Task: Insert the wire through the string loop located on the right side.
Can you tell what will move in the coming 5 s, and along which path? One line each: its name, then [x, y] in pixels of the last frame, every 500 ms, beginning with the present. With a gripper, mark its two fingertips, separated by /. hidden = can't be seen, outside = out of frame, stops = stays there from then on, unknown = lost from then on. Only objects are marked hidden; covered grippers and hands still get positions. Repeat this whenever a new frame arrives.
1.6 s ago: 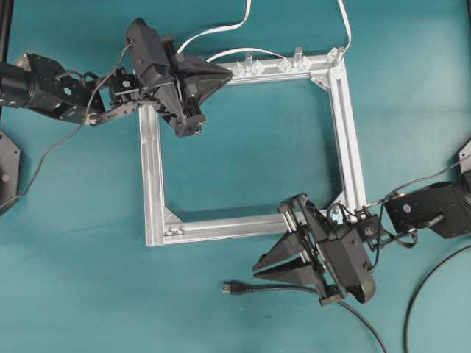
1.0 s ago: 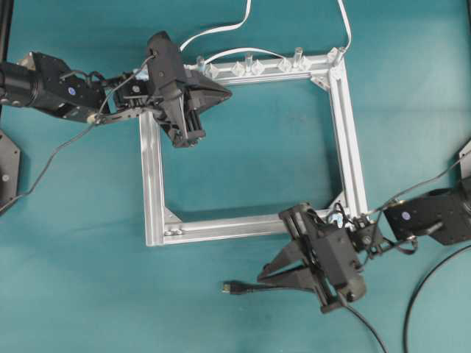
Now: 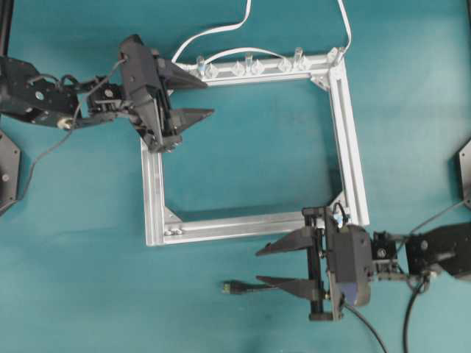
black USB cable: [343, 303] [343, 303] [343, 303] [343, 303] [343, 303] [347, 302] [354, 303] [362, 305] [381, 302] [400, 297] [411, 296]
robot's left gripper: [203, 81]/[213, 115] [199, 82]/[209, 116] [203, 96]/[211, 130] [207, 102]/[214, 137] [211, 106]/[217, 141] [211, 106]/[217, 140] [213, 105]/[219, 140] [213, 105]/[219, 140] [214, 109]/[220, 144] [215, 113]/[220, 148] [215, 115]/[220, 149]
robot's right gripper: [260, 285]/[259, 252] [257, 306]/[259, 273] [252, 309]/[254, 278] [252, 306]/[254, 276] [253, 293]/[253, 287] [256, 291]/[256, 285] [259, 295]/[259, 289] [265, 308]/[265, 302] [303, 310]/[301, 304] [330, 312]/[328, 306] [365, 305]/[363, 299]

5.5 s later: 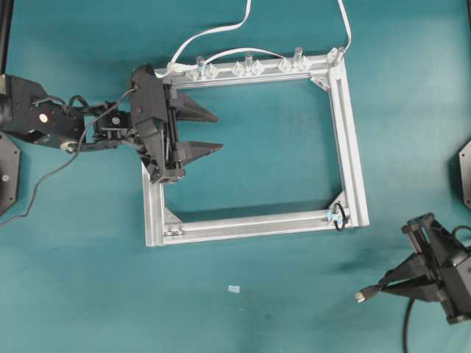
black USB cable: [414, 293] [419, 285] [426, 276] [433, 267] [438, 260] [439, 259] [439, 259] [436, 258] [433, 257] [429, 254] [425, 252]
robot's left gripper: [215, 116]/[220, 150] [215, 115]/[220, 150] [216, 115]/[222, 149] [218, 114]/[223, 148] [218, 115]/[224, 149] [220, 114]/[226, 149] [221, 115]/[226, 149] [223, 120]/[228, 154] [225, 125]/[230, 160] [226, 130]/[230, 165] [226, 134]/[230, 169]
robot's right gripper: [386, 292]/[383, 286] [393, 282]/[390, 276] [385, 254]/[383, 249] [380, 230]/[379, 224] [381, 219]/[380, 213] [382, 217]/[381, 211] [383, 216]/[382, 211] [382, 218]/[381, 212] [365, 222]/[364, 216] [353, 220]/[352, 214] [344, 220]/[343, 214]

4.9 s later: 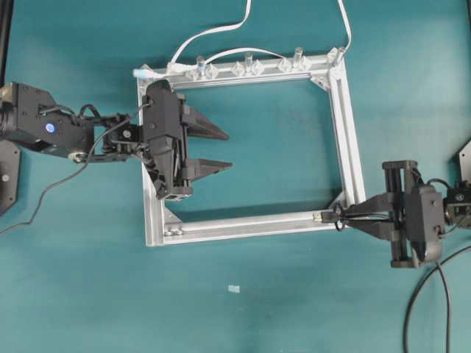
robot's left gripper: [226, 133]/[230, 168] [232, 172]/[231, 208] [247, 190]/[247, 226] [284, 190]/[289, 238] [302, 199]/[305, 249] [328, 206]/[331, 256] [332, 191]/[334, 240] [333, 215]/[333, 231] [333, 215]/[333, 231] [332, 217]/[332, 233] [329, 225]/[328, 241]
robot's right gripper: [344, 220]/[344, 214] [343, 219]/[343, 214] [343, 219]/[343, 213] [343, 219]/[343, 213] [343, 219]/[343, 213] [342, 220]/[342, 214] [342, 220]/[341, 214] [342, 220]/[342, 214] [342, 221]/[342, 215] [341, 221]/[341, 215] [343, 237]/[342, 197]

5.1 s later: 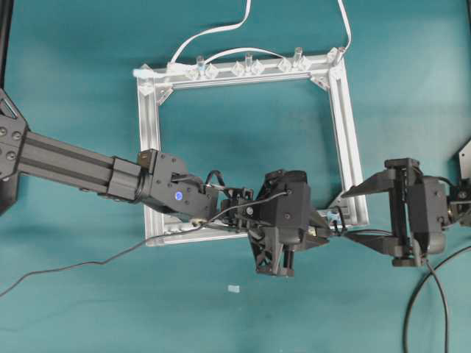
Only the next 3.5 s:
black USB cable: [421, 256] [406, 266] [381, 256] [357, 246] [341, 234] [326, 221] [315, 215] [315, 213]
robot's left gripper: [328, 228]/[327, 244] [312, 223]/[311, 239] [254, 201]/[253, 217] [220, 197]/[219, 212] [178, 193]/[177, 208] [130, 202]/[129, 217] [107, 218]/[107, 232] [106, 212]/[106, 240]

